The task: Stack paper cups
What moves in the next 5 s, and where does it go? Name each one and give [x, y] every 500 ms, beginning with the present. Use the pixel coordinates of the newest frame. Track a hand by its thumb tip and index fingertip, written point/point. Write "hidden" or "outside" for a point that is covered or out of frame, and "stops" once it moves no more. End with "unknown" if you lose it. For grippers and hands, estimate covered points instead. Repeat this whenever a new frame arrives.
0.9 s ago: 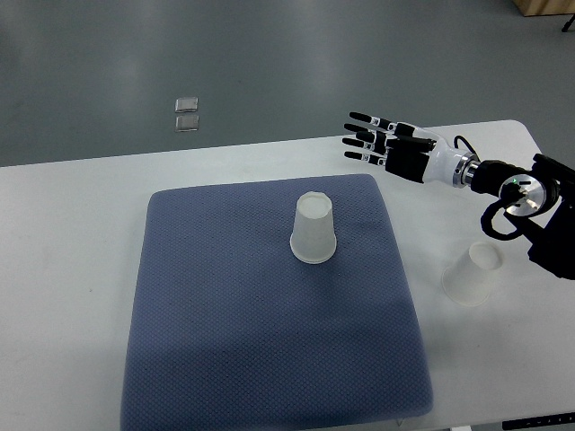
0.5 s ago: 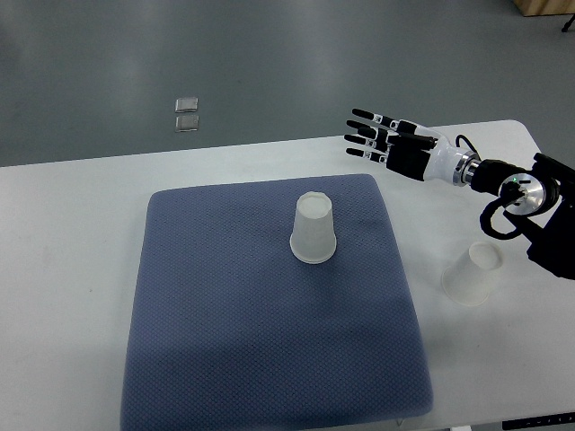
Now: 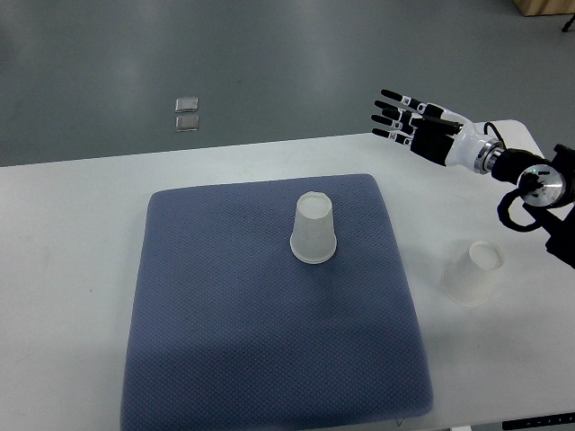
white paper cup: [473, 274] [473, 274] [473, 274] [473, 274] [473, 274] [473, 274] [473, 274] [472, 273] [460, 257] [411, 182] [349, 180]
black and white robot hand: [411, 122]/[382, 92] [438, 106]/[405, 78] [473, 147]/[446, 103] [502, 205]/[466, 152] [510, 262]/[458, 210] [502, 275]/[452, 224] [494, 287]/[447, 237] [485, 285]/[448, 251] [469, 266]/[441, 240] [422, 190]/[392, 164] [359, 188]/[329, 164]

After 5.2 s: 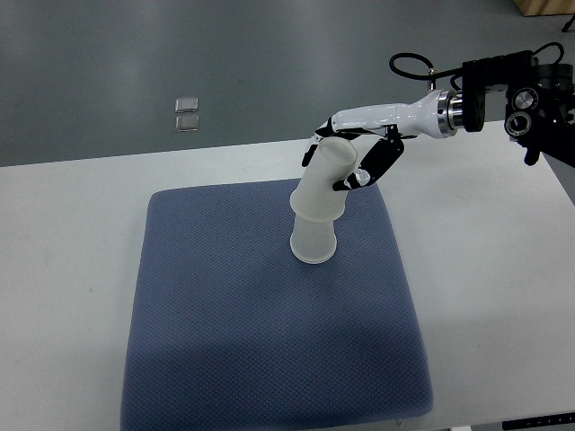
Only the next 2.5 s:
white paper cup: [323, 181] [311, 191] [310, 206] [314, 224] stops
black and white robot hand: [333, 188]/[303, 164] [321, 201]/[290, 175] [322, 204]/[282, 161] [339, 178]/[299, 126] [377, 124]/[351, 94] [392, 124]/[369, 106]

